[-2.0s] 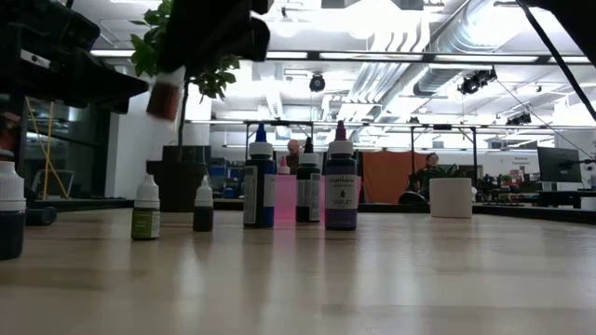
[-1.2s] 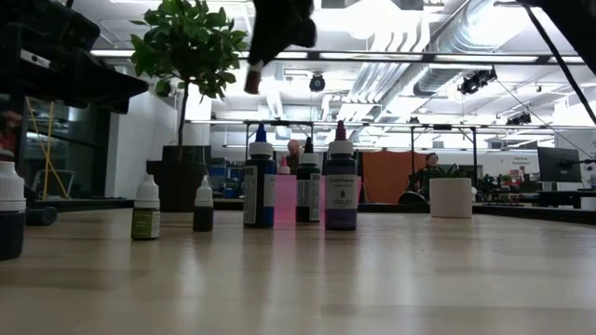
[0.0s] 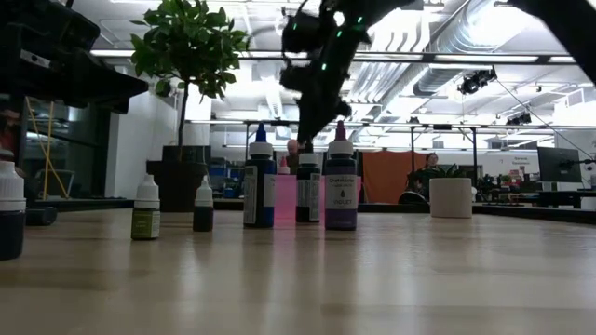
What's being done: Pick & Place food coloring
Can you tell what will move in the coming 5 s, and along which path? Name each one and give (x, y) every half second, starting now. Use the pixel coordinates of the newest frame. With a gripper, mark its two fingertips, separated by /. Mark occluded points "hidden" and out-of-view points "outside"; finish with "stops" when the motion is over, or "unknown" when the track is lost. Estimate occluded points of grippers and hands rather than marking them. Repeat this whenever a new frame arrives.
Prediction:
robot's right gripper: (301, 143)/(303, 144) (302, 171)/(304, 171) (305, 172)/(306, 172) (308, 178)/(309, 178) (303, 181)/(303, 181) (304, 181)/(305, 181) (309, 186)/(310, 187) (309, 190)/(310, 190) (311, 189)/(313, 189) (299, 139)/(303, 142) (292, 40)/(289, 55)

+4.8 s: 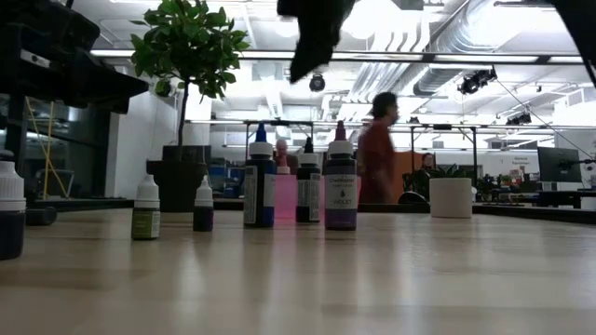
small dark dropper bottle: (203, 205) (203, 205) (203, 205) (203, 205) (203, 205) (203, 205) (203, 205) (202, 202) (199, 186) (196, 170) (207, 116)
blue food coloring bottle: (260, 179) (260, 179) (260, 179) (260, 179) (260, 178) (259, 205) (262, 211) stops
robot's right gripper: (291, 74)/(290, 83) (273, 23)/(273, 41) (201, 50)/(207, 68) (208, 170)/(213, 167) (202, 183)/(210, 179) (208, 191)/(217, 188) (199, 187)/(209, 185) (195, 194)/(204, 193) (198, 195)/(202, 194) (198, 191)/(200, 191) (202, 74)/(205, 77)

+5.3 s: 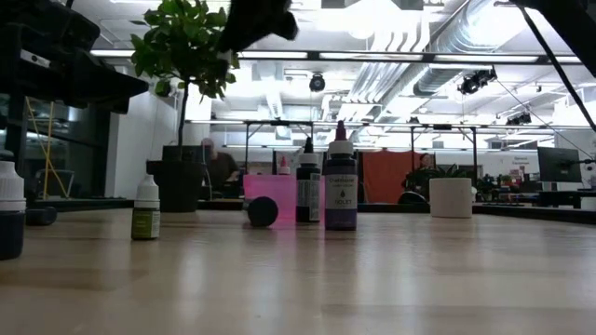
small dark dropper bottle: (220, 69) (285, 109) (310, 135) hidden hidden hidden hidden hidden hidden hidden hidden
robot's right gripper: (224, 52)/(226, 54) (287, 102)/(289, 102) (308, 128)/(310, 128) (311, 157)/(314, 157) (314, 171)/(316, 171) (313, 183)/(316, 183) (315, 195)/(317, 195) (313, 195)/(319, 195) (310, 181)/(323, 182) (301, 130)/(316, 136) (291, 61)/(303, 76)

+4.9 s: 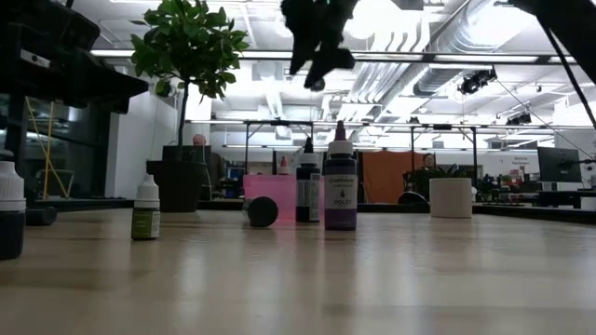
black food coloring bottle: (308, 181) (308, 181) (308, 181) (309, 181) (311, 181) (314, 181) (318, 181) (320, 181) (322, 181) stops
robot's right gripper: (292, 76)/(305, 87) (273, 14)/(293, 43) (173, 62)/(210, 96) (228, 144)/(259, 154) (242, 182)/(273, 187) (246, 193)/(277, 196) (234, 191)/(266, 195) (244, 194)/(275, 197) (248, 184)/(279, 187) (235, 174)/(266, 180) (276, 127)/(303, 130)

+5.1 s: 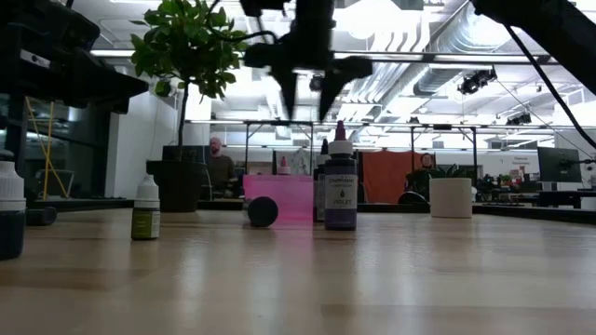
black food coloring bottle: (325, 181) (325, 181) (325, 181) (324, 181) (321, 178) (320, 170) (311, 143) (292, 92) (286, 70) (304, 86) (318, 133)
robot's right gripper: (293, 122)/(320, 123) (320, 145)/(346, 141) (310, 168)/(337, 165) (312, 167)/(336, 165) (316, 165)/(334, 163) (318, 163)/(332, 162) (313, 129)/(326, 131) (297, 75)/(310, 81) (288, 41)/(300, 48) (306, 67)/(316, 71) (318, 112)/(328, 114)

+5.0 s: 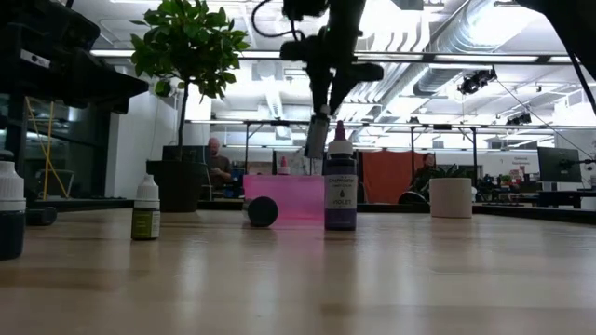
robot's right gripper: (318, 112)/(328, 114) (332, 150)/(341, 150) (333, 159)/(339, 158) (333, 168)/(339, 167) (334, 169)/(340, 168) (339, 170)/(345, 169) (338, 169)/(344, 169) (333, 163)/(344, 164) (330, 148)/(341, 149) (322, 31)/(331, 43) outside/(330, 17)

